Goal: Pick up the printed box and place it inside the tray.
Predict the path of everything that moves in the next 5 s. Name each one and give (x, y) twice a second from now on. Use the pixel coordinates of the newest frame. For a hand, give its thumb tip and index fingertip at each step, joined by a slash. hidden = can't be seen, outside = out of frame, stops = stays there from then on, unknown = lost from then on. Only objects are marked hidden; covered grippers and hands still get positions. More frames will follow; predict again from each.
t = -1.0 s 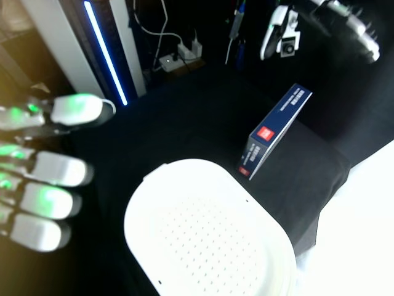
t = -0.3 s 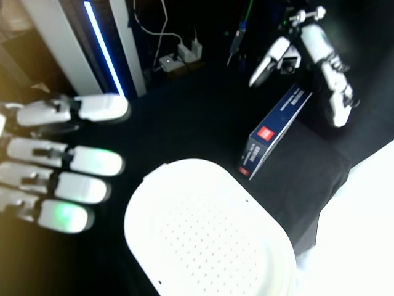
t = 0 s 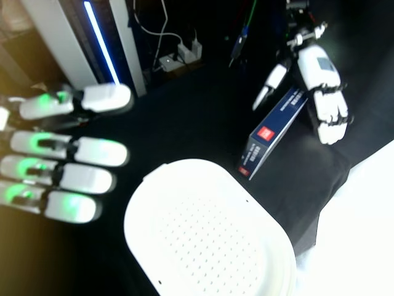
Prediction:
printed calculator box: (273, 133) (263, 134) (286, 113) (245, 94) (223, 95) (210, 97) (214, 103) (219, 126) (213, 162) (208, 195) (221, 215)
left hand: (92, 111)/(131, 97) (98, 110)/(135, 94) (98, 110)/(135, 96) (159, 110)/(215, 109) (179, 114)/(234, 120) (193, 113)/(229, 122) (192, 113)/(219, 124) (181, 134)/(212, 149) (174, 166)/(204, 191) (171, 192)/(208, 226) (177, 179)/(255, 222)
right hand: (254, 109)/(325, 142) (268, 108)/(281, 132) (282, 86)/(302, 112) (262, 52)/(277, 83) (246, 56)/(259, 91) (237, 59)/(248, 97) (206, 46)/(271, 75) (219, 49)/(305, 70) (225, 55)/(308, 80) (226, 62)/(304, 90) (229, 67)/(303, 94)

